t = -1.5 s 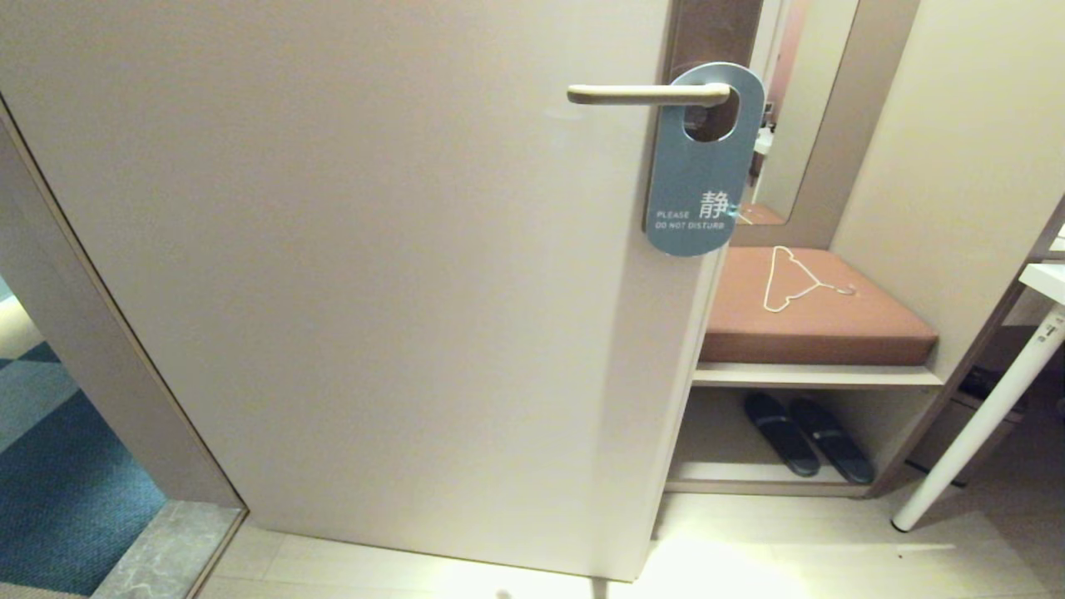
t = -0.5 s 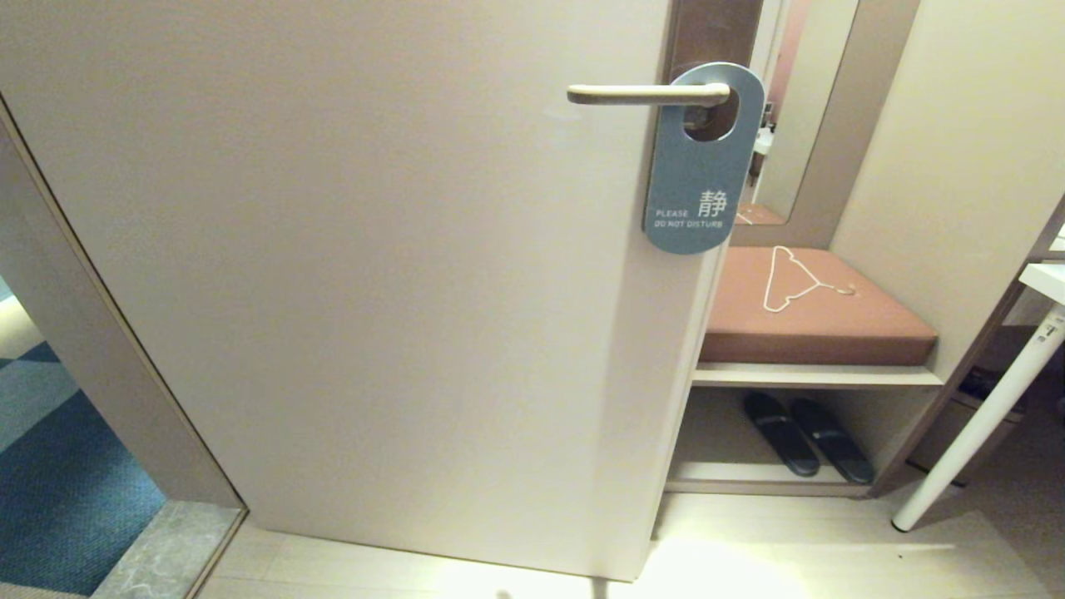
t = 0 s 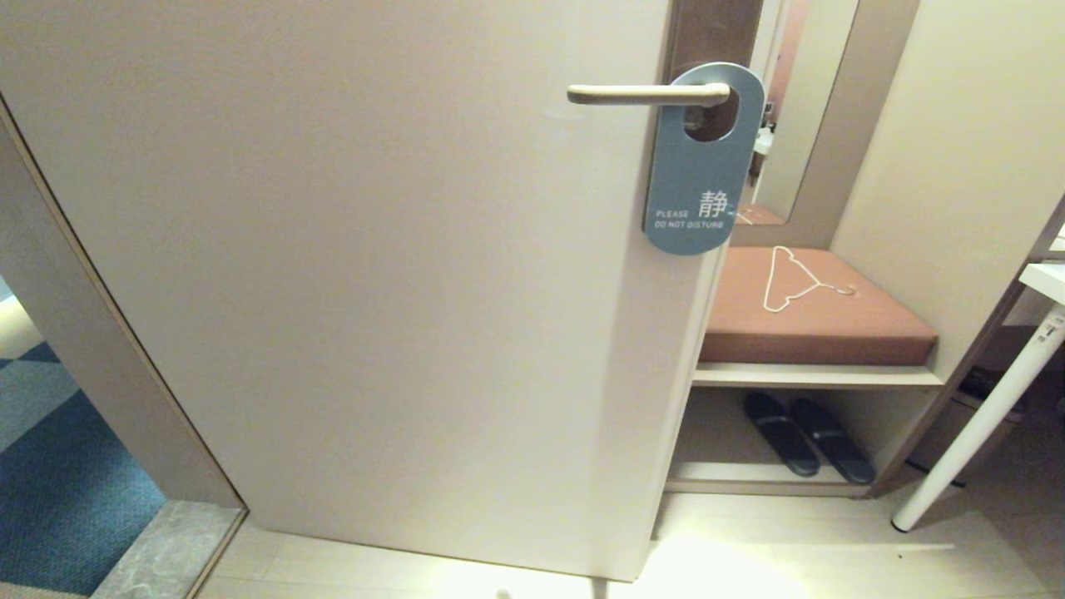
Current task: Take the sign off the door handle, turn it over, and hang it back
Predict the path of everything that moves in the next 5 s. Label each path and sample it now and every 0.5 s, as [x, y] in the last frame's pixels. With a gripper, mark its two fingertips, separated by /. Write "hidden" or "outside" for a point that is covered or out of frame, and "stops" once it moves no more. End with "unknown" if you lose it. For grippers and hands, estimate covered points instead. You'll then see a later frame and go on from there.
robot's right gripper: outside outside outside outside outside outside outside [1004, 181]/[1004, 180] [862, 253]/[862, 253] [838, 261]/[827, 241] [816, 245]/[806, 217]

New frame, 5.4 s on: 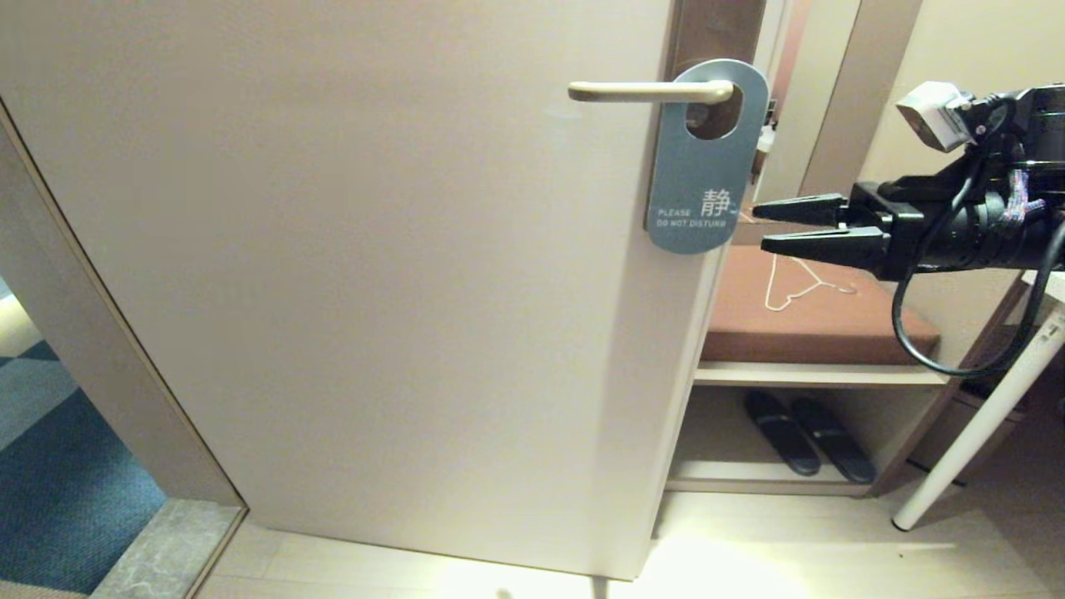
robot's right gripper: [765, 239]/[756, 207] [742, 245]/[733, 211] [740, 244]/[736, 211] [752, 236]/[751, 205] [745, 221]/[745, 190] [722, 216]/[720, 183] [707, 194]/[706, 161] [689, 196]/[688, 162] [678, 182]/[677, 150] [677, 187]/[672, 158] [683, 192]/[670, 169]

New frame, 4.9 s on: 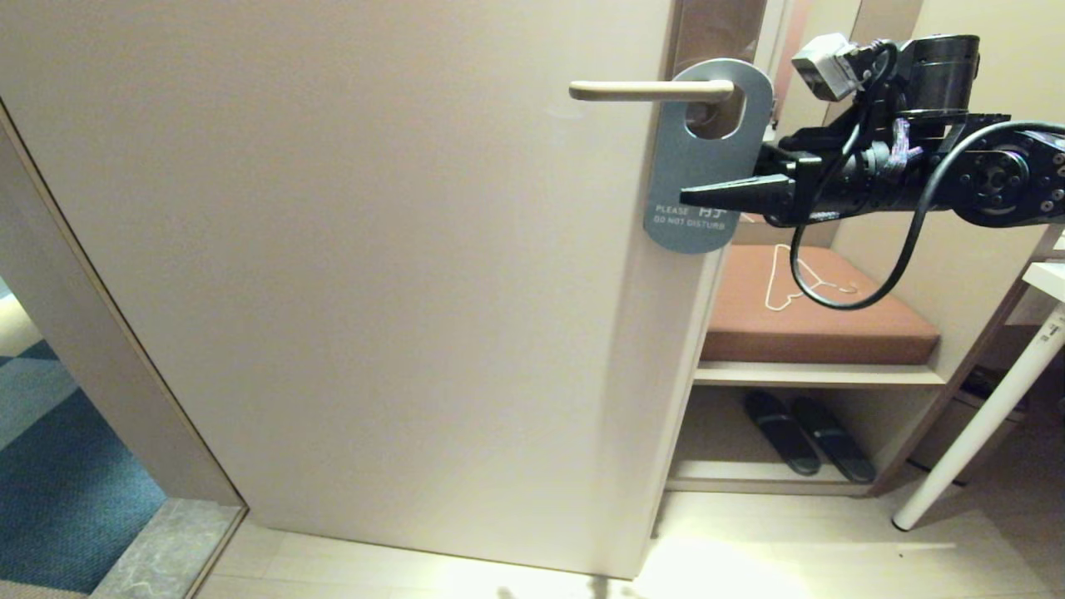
robot's right gripper: [681, 191]/[670, 167] [686, 188]/[670, 165] [679, 180]/[671, 166] [673, 172]/[671, 170] [671, 174]/[671, 171] [668, 181]/[667, 179] [673, 179]/[673, 177] [678, 177]/[679, 174] [677, 184]/[678, 180] [675, 199]/[679, 181] [689, 203]/[693, 181]

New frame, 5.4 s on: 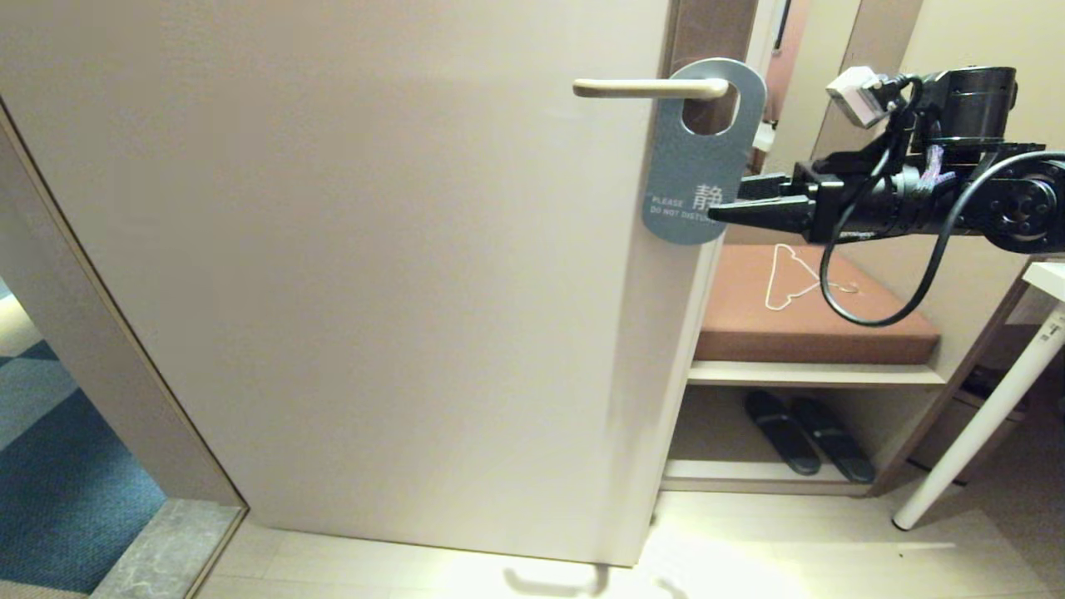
blue do-not-disturb sign: [702, 151] [704, 153] [704, 155] [704, 153] [704, 153] [704, 154] [705, 155] [706, 156] [711, 146] [718, 135] [705, 132]
robot's right gripper: [710, 207]/[711, 183] [723, 185]/[718, 160] [722, 188]/[709, 162] [713, 184]/[698, 157] [698, 188]/[684, 160] [689, 177]/[682, 162] [685, 171]/[685, 171] [685, 172]/[684, 171] [688, 162]/[688, 161] [695, 150]/[695, 149] [682, 151]/[683, 150]

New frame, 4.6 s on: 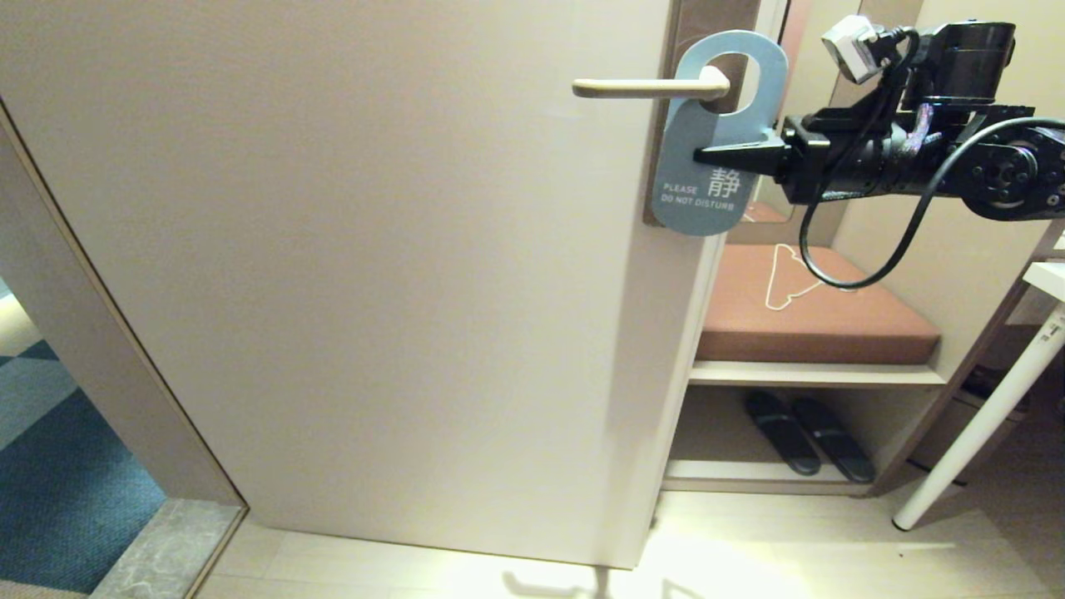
blue do-not-disturb sign: [719, 133] [701, 131] [683, 129] [659, 134] [635, 141] [622, 137] [597, 132] [573, 133] [567, 136] [577, 140] [596, 136]
robot's right gripper: [695, 150]/[695, 149] [679, 151]/[679, 150] [664, 148]/[665, 147] [636, 149]/[637, 148] [609, 145]/[610, 144] [603, 146]/[605, 145] [584, 143]/[585, 142] [559, 149]/[561, 149] [550, 149]/[551, 148] [558, 176]/[559, 175] [574, 161]/[575, 160]

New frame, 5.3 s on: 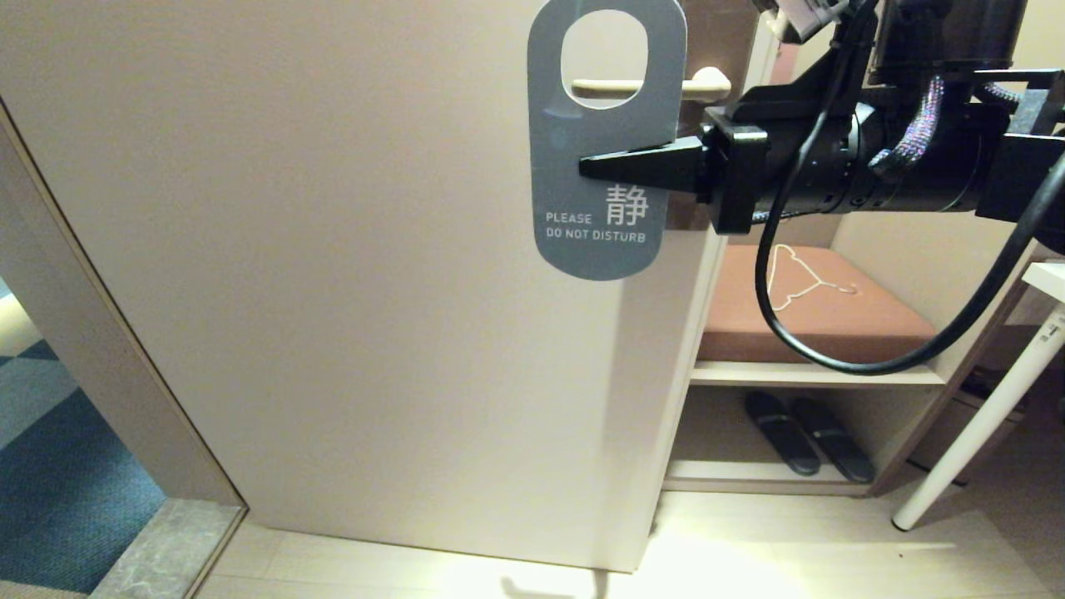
blue do-not-disturb sign: [604, 128] [592, 166] [587, 182] [593, 179] [610, 158] [615, 144] [620, 130] [623, 126] [624, 128] [624, 121] [624, 116]
robot's left gripper: outside outside outside outside [216, 384]/[216, 386] [406, 277]/[407, 278] [460, 284]/[460, 285] [500, 300]/[500, 301] [501, 293]/[511, 321] [516, 264]/[539, 317] [535, 265]/[567, 326]
robot's right gripper: [579, 157]/[579, 156] [573, 186]/[573, 185] [561, 225]/[562, 224] [573, 203]/[573, 202] [589, 185]/[589, 184] [589, 159]/[589, 158] [592, 164]/[591, 163] [596, 166]/[595, 165] [596, 166]/[595, 165] [590, 163]/[589, 162] [583, 154]/[581, 153]

